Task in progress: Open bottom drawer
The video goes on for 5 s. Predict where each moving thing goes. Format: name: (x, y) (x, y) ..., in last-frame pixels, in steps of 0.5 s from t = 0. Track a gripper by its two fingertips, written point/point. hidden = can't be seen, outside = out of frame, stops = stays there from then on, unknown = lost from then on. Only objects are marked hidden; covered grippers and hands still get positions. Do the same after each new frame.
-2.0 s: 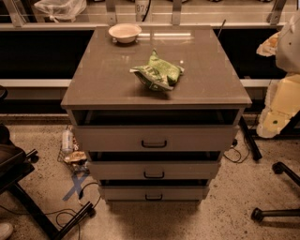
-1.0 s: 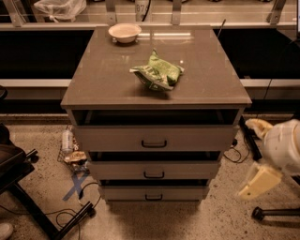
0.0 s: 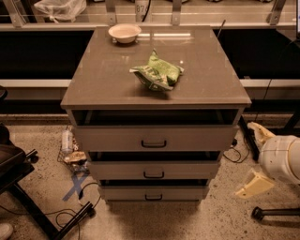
robot gripper with yellow fingers: (249, 125)/(237, 195) (237, 136)/(222, 200) (225, 145)/(207, 200) (215, 152)/(195, 199) (211, 162)/(193, 208) (211, 172)/(191, 215) (209, 177)/(189, 218) (206, 180)/(187, 219) (202, 184)/(185, 222) (197, 182)/(183, 219) (192, 181)/(179, 217)

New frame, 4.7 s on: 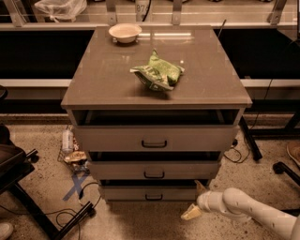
grey bottom drawer with black handle: (154, 191) (154, 191) (154, 191) (154, 191) (154, 192) (154, 196) (153, 197) (154, 199) (154, 201) stops
robot gripper with yellow fingers: (195, 181)/(182, 217) (190, 181)/(178, 217) (184, 180)/(173, 216) (179, 183)/(172, 210) (176, 185)/(172, 202) (174, 193)/(172, 202) (173, 195)/(172, 204) (174, 200)/(174, 209) (174, 204)/(174, 213) (174, 218)/(173, 224) (173, 223)/(172, 227)

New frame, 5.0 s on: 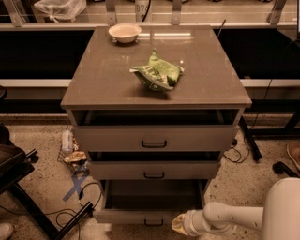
grey bottom drawer with black handle: (154, 203) (154, 203) (154, 203) (154, 203) (154, 203) (154, 203) (154, 203) (154, 203) (154, 205) (154, 210) (154, 211)
robot gripper with yellow fingers: (173, 223)/(172, 227) (175, 213)/(174, 218) (175, 210)/(174, 215) (175, 211)/(174, 215) (177, 208)/(175, 221) (179, 202)/(175, 231) (180, 197)/(175, 238) (176, 205)/(172, 236) (175, 208)/(172, 224) (175, 218)/(174, 233) (177, 221)/(177, 234)

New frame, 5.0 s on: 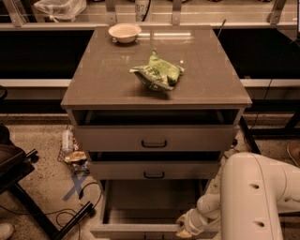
grey bottom drawer with black handle: (154, 211) (154, 213) (154, 215) (154, 217) stops
robot gripper with yellow fingers: (177, 221)/(177, 234) (181, 225)/(181, 236) (187, 233)/(188, 238) (194, 238)/(195, 238) (192, 236)/(192, 238) (179, 232)/(180, 237) (170, 226)/(172, 232) (167, 226)/(168, 231) (163, 226)/(165, 231) (162, 228)/(164, 232) (167, 233)/(169, 238)

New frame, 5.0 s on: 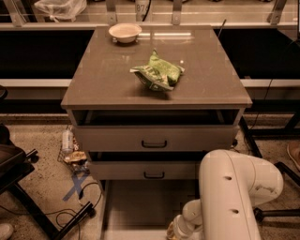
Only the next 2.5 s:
robot gripper with yellow fingers: (167, 233)/(169, 238) (168, 237)/(170, 238) (171, 238)/(173, 238) (172, 238)/(174, 238) (172, 238)/(173, 238) (170, 236)/(174, 238)

